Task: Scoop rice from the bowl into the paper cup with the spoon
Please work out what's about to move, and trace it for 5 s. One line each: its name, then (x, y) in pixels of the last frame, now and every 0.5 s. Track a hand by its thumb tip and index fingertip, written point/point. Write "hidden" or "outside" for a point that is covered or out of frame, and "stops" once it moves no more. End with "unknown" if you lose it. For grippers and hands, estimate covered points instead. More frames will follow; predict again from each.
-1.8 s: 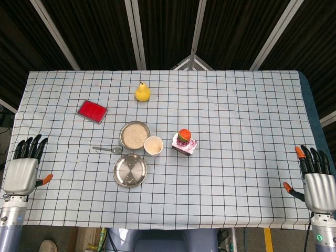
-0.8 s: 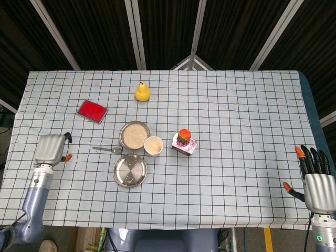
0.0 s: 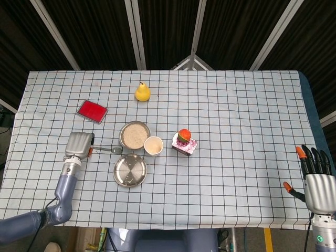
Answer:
metal spoon: (109, 150) (109, 150) (109, 150) (109, 150) (108, 150) (105, 146) (103, 138) (114, 130) (121, 127) (125, 125) (129, 129)
left robot hand: (92, 149)/(92, 144) (94, 150)/(94, 146) (96, 150)/(97, 146) (97, 150)/(97, 146) (97, 150)/(97, 146) (93, 145)/(94, 142) (90, 136)/(91, 132) (103, 127)/(105, 124) (114, 122)/(116, 119) (119, 119)/(122, 116) (125, 122)/(128, 120)

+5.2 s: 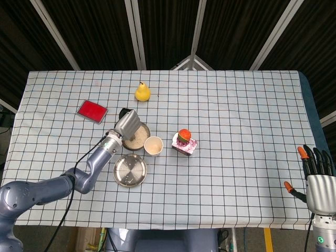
metal spoon: (130, 132) (130, 138) (125, 138) (127, 137) (125, 134) (119, 134) (123, 132) (136, 129) (149, 135) (149, 138) (148, 138)
left robot hand: (126, 125)/(129, 122) (124, 132)/(128, 129) (117, 132)/(120, 129) (116, 132)/(119, 129) (114, 131)/(117, 128) (108, 132)/(110, 129) (112, 129)/(114, 125) (125, 125)/(128, 121) (139, 128)/(143, 125) (140, 131)/(145, 128) (142, 130)/(148, 128)

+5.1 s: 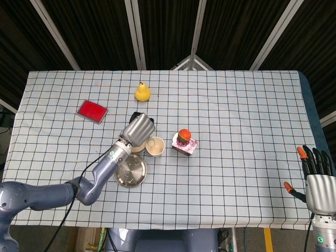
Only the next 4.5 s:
metal spoon: (148, 138) (152, 139) (153, 137) (152, 137) (151, 133) (130, 141) (118, 158) (120, 165) (125, 167) (125, 167)
left robot hand: (142, 130)/(148, 128) (148, 129)/(155, 128) (148, 127)/(156, 127) (147, 126)/(155, 127) (144, 125)/(151, 123) (118, 137)/(122, 132) (104, 154)/(107, 150) (107, 163)/(109, 158) (110, 166)/(112, 159) (108, 167)/(111, 155)

